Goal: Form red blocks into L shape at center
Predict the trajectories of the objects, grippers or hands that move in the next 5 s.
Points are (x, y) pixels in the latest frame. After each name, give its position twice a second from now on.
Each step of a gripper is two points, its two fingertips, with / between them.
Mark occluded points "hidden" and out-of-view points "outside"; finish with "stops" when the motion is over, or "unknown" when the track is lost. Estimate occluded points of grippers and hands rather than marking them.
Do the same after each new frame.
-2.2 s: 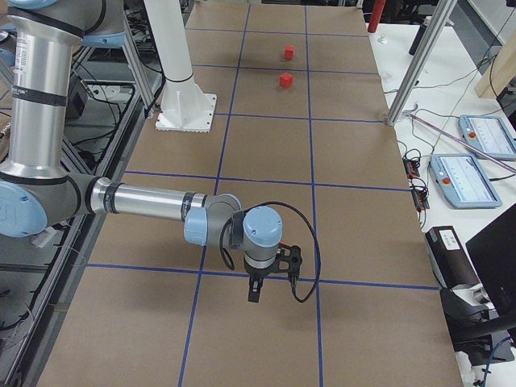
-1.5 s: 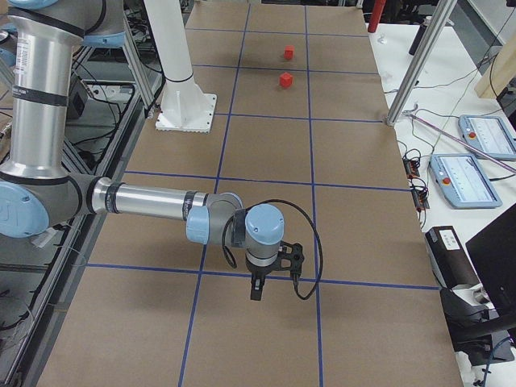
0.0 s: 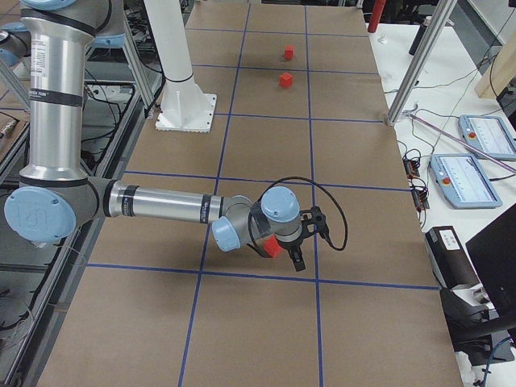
red block: (273, 247) (273, 247) (273, 247) (276, 242) (281, 234) (284, 211) (284, 168) (285, 124) (276, 116) (270, 111) (269, 110)
robot's right gripper: (290, 238)/(299, 264) (281, 227)/(293, 248) (273, 234)/(287, 254) (273, 235)/(286, 253) (278, 235)/(286, 246) (294, 200)/(298, 212) (301, 154)/(301, 165) (290, 119)/(289, 128) (279, 109)/(279, 116) (274, 107)/(274, 114) (273, 107)/(273, 114)

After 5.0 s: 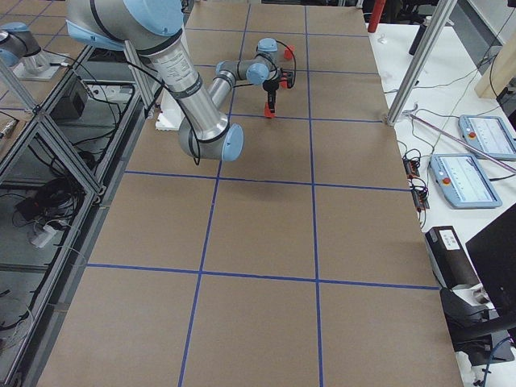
robot's left gripper: outside outside outside outside/(299, 1) (305, 18)/(298, 23) (297, 48)/(289, 52) (288, 65)/(278, 71) (288, 75)/(278, 81) (289, 77)/(279, 84) (288, 80)/(280, 85) (287, 81)/(282, 85)
robot's right gripper: (273, 107)/(273, 114) (272, 108)/(271, 115) (272, 105)/(271, 115) (284, 99)/(282, 112) (311, 118)/(312, 133) (321, 158)/(328, 176) (313, 194)/(323, 215) (310, 199)/(320, 221) (310, 200)/(320, 222) (310, 200)/(320, 222) (306, 205)/(315, 228)

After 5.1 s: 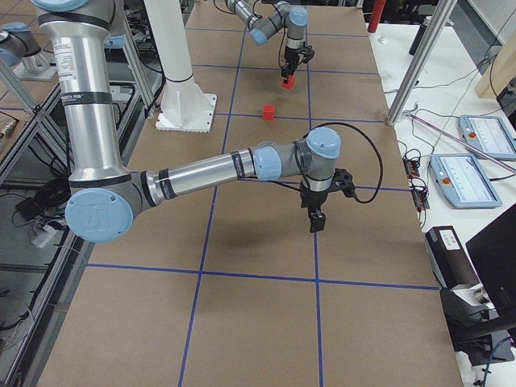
red block: (288, 81) (287, 96) (286, 111) (286, 112) (284, 112) stops
robot's left gripper: (288, 82)/(283, 87) (291, 100)/(289, 105) (286, 110)/(286, 116) (284, 110)/(284, 117) (283, 109)/(284, 116) (282, 110)/(282, 117) stops

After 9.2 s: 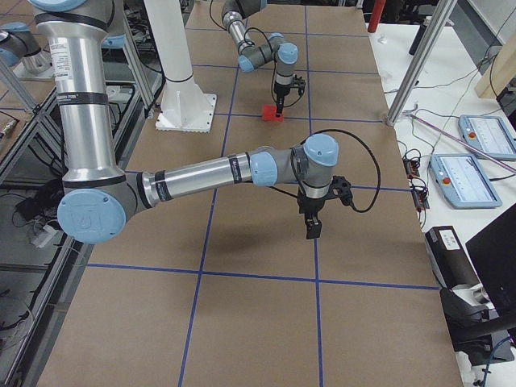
robot's left gripper: (277, 110)/(276, 119) (276, 103)/(275, 114) (279, 84)/(274, 93) (287, 55)/(282, 65) (285, 43)/(283, 52) (284, 46)/(281, 53) (285, 47)/(282, 55) (285, 48)/(283, 56) (287, 49)/(284, 57) stops

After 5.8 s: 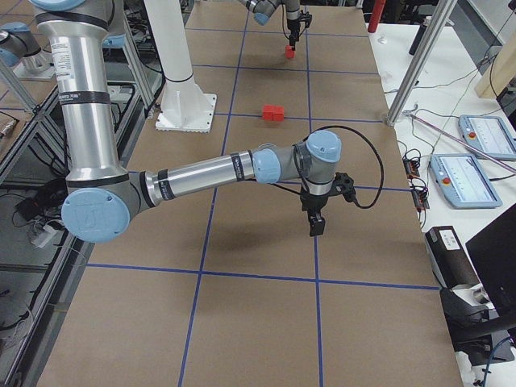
red block: (289, 52) (289, 52) (289, 52) (289, 51) (289, 51) (291, 50) (297, 50) (303, 50) (302, 56) (292, 65) (285, 72)
robot's left gripper: (294, 47)/(291, 55) (293, 47)/(291, 55) (291, 48)/(290, 55) (289, 50)/(289, 56) (288, 50)/(288, 56) (287, 51)/(287, 56) (294, 51)/(293, 55) (307, 51)/(303, 55) (305, 57)/(299, 60) (292, 71)/(284, 73) (291, 75)/(283, 76)
robot's right gripper: (305, 212)/(313, 235) (305, 213)/(313, 236) (306, 213)/(314, 236) (306, 213)/(314, 236) (307, 213)/(315, 236) (308, 212)/(316, 235) (309, 212)/(317, 235) (308, 212)/(316, 235) (306, 215)/(313, 238) (299, 226)/(304, 251) (287, 244)/(288, 271)

